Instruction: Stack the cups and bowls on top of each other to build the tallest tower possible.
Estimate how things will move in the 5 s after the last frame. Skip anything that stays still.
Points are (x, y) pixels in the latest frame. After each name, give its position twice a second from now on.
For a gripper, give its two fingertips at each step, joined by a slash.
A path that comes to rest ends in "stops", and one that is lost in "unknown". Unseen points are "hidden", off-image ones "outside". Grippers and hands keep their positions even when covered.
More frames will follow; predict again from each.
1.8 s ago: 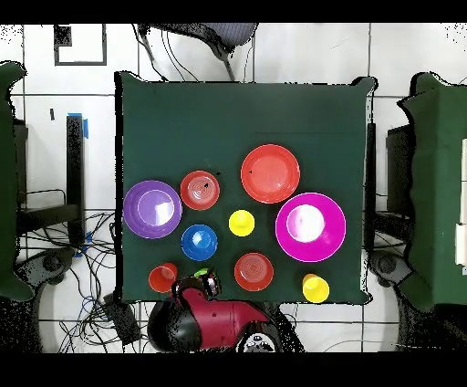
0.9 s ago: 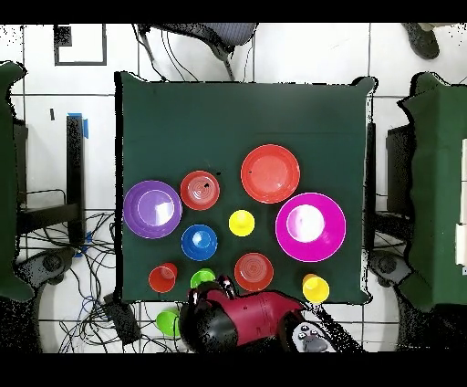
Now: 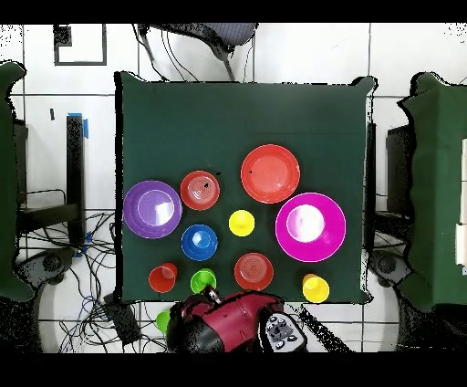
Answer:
gripper: (194, 297)/(206, 288) (192, 295)/(204, 287) (193, 298)/(205, 289) (177, 317)/(187, 306) (174, 327)/(183, 316) (180, 324)/(189, 314) (182, 314)/(192, 304) (183, 312)/(192, 302) (189, 321)/(196, 310) (195, 319)/(202, 309) (196, 316)/(203, 306)

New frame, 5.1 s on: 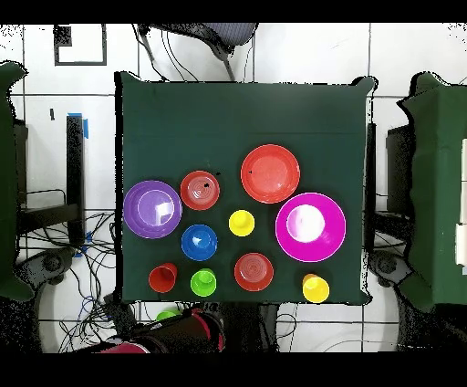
green cup: (204, 282) (204, 282) (206, 277) (206, 274) (206, 272) (207, 273) (206, 276) (203, 279) stops
gripper: (195, 316)/(202, 306) (193, 314)/(200, 304) (194, 303)/(202, 293) (193, 300)/(202, 290) (191, 300)/(200, 290) (190, 299)/(198, 289) (189, 301)/(197, 291) (182, 304)/(191, 294) (177, 305)/(187, 295) (179, 306)/(189, 296) (178, 303)/(188, 292)

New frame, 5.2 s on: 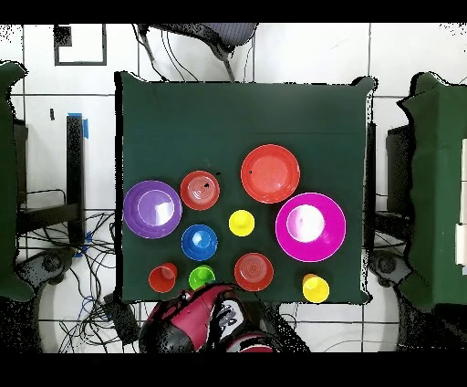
gripper: (178, 303)/(187, 293) (181, 310)/(189, 299) (189, 309)/(197, 298) (193, 303)/(200, 292) (197, 307)/(203, 296) (201, 309)/(207, 298) (200, 311)/(206, 300) (194, 307)/(200, 296) (189, 301)/(195, 291) (192, 296)/(193, 295) (194, 293)/(194, 293)

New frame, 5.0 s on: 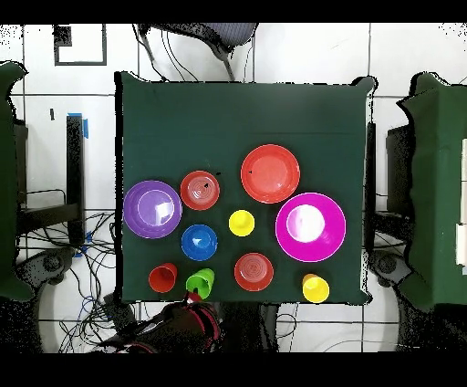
green cup: (200, 284) (194, 277) (195, 276) (202, 273) (219, 264) (226, 253) (233, 244) (238, 234) (237, 232) (229, 231) (222, 233)
gripper: (194, 293)/(194, 293) (187, 287)/(187, 287) (186, 285)/(186, 285) (192, 283)/(192, 283) (207, 273)/(207, 273) (214, 263)/(214, 263) (222, 253)/(222, 253) (226, 244)/(226, 244) (226, 242)/(226, 242) (219, 242)/(219, 242) (212, 243)/(212, 243)

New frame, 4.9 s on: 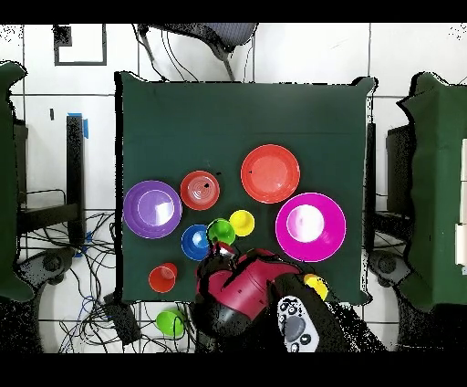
green cup: (221, 233) (229, 233) (236, 236) (240, 240) (242, 242) (244, 244) (246, 243) (248, 240) (247, 232) (245, 227) (243, 231)
gripper: (212, 243)/(212, 243) (221, 244)/(221, 244) (229, 245)/(229, 245) (233, 249)/(233, 249) (235, 253)/(235, 253) (236, 254)/(236, 254) (238, 254)/(238, 254) (239, 250)/(239, 250) (238, 241)/(238, 241) (235, 238)/(235, 238) (234, 243)/(234, 243)

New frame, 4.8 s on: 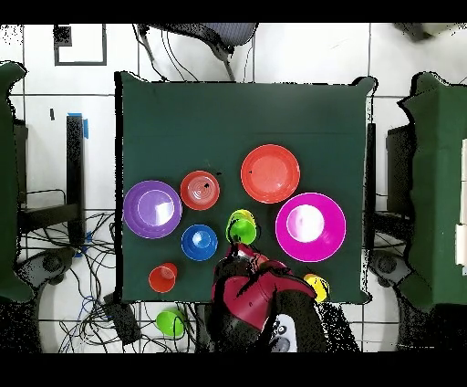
green cup: (242, 229) (244, 236) (246, 238) (244, 239) (241, 241) (241, 242) (243, 242) (245, 241) (235, 242) stops
yellow cup: (242, 223) (242, 224) (243, 226) (243, 228) (241, 232) (243, 233) (244, 234) (246, 234) (237, 237) stops
gripper: (234, 241)/(234, 241) (237, 247)/(237, 247) (240, 248)/(240, 248) (236, 251)/(236, 251) (233, 254)/(233, 254) (234, 256)/(234, 256) (236, 255)/(236, 255) (236, 257)/(239, 253) (235, 259)/(241, 249) stops

